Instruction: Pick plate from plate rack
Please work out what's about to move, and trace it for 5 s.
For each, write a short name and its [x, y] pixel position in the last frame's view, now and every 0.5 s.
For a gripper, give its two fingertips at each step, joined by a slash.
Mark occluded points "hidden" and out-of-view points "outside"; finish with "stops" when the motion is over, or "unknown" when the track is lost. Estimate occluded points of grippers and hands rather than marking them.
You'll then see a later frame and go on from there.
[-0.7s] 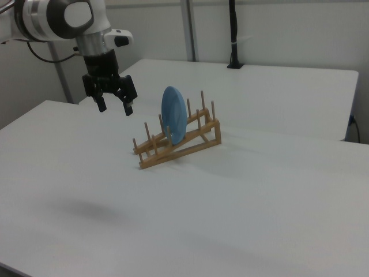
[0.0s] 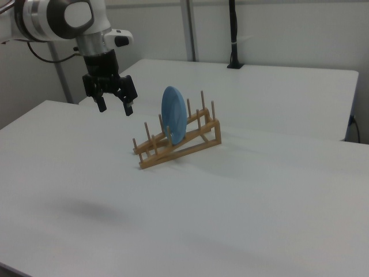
blue plate: [174, 115] [174, 115] [174, 115] [174, 115] [174, 114] [174, 109] [174, 105] [171, 102] [159, 103] [130, 119] [96, 144]
gripper: [130, 115]/[106, 112] [137, 110]/[113, 107] [158, 97]/[136, 96] [182, 103]/[163, 103] [190, 108]/[179, 108] [189, 102]/[179, 102] [186, 99]/[182, 100] [186, 97]/[184, 97] [182, 86]/[181, 86] [149, 111]/[148, 111] [120, 140]/[119, 140]

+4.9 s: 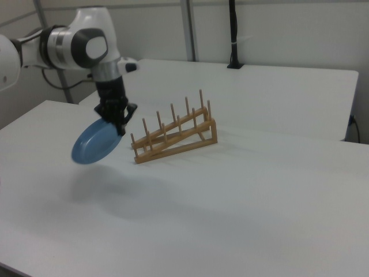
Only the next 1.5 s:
blue plate: [97, 140] [91, 168] [84, 196] [84, 197]
gripper: [124, 134]/[123, 134] [114, 167]/[113, 167] [118, 185]/[114, 186] [136, 146]/[111, 150]

